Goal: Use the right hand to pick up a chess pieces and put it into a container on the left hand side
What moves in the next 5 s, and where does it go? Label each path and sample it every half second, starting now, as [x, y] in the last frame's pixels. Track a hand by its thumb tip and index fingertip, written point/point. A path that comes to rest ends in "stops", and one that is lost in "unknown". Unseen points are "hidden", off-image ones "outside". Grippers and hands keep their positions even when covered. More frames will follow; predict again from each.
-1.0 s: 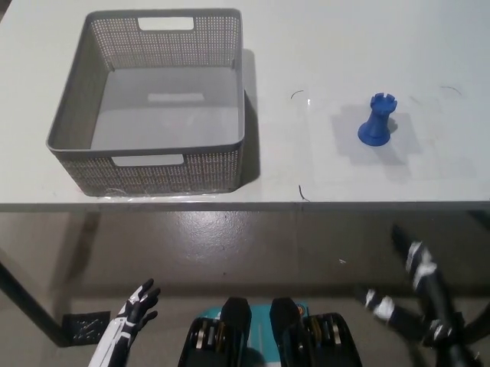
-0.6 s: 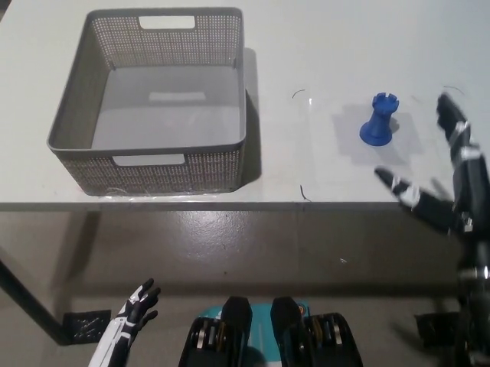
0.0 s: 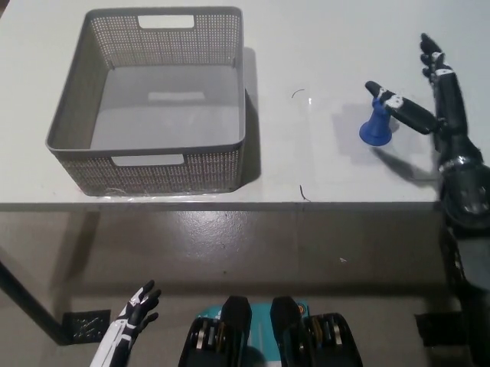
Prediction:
blue rook chess piece: [378, 121] [378, 121] [378, 121] [380, 120] [386, 115] [389, 112] [360, 27] [259, 2] [137, 21] [149, 50] [180, 84]
left robot hand: [158, 315]/[152, 281] [158, 318]/[154, 285] [161, 319]/[156, 286] [166, 317]/[162, 285] [169, 315]/[165, 283] [170, 313]/[167, 281] [171, 314]/[167, 282] [172, 315]/[169, 283] [171, 313]/[171, 281] [172, 301]/[172, 270] [174, 295]/[176, 263]
right robot hand: [367, 84]/[423, 35] [357, 98]/[404, 64] [362, 120]/[408, 88] [363, 117]/[406, 88] [377, 110]/[404, 95] [381, 104]/[407, 91] [353, 20]/[381, 1] [258, 0]/[282, 0] [141, 2]/[143, 0] [143, 42]/[133, 1] [158, 60]/[160, 28]

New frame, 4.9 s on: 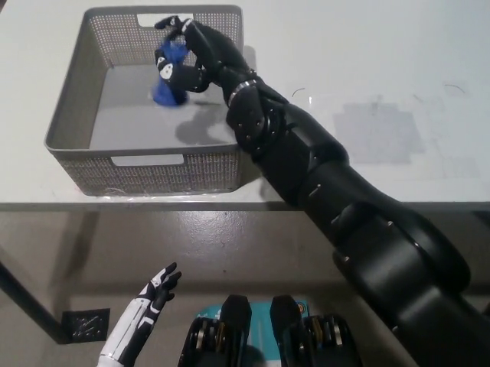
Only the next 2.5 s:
blue rook chess piece: [171, 75] [218, 119] [224, 119] stops
right robot hand: [158, 51]/[156, 26] [155, 97]/[176, 36] [178, 0]/[213, 0] [314, 0]/[354, 0] [379, 189]/[430, 106] [383, 296]/[423, 237]

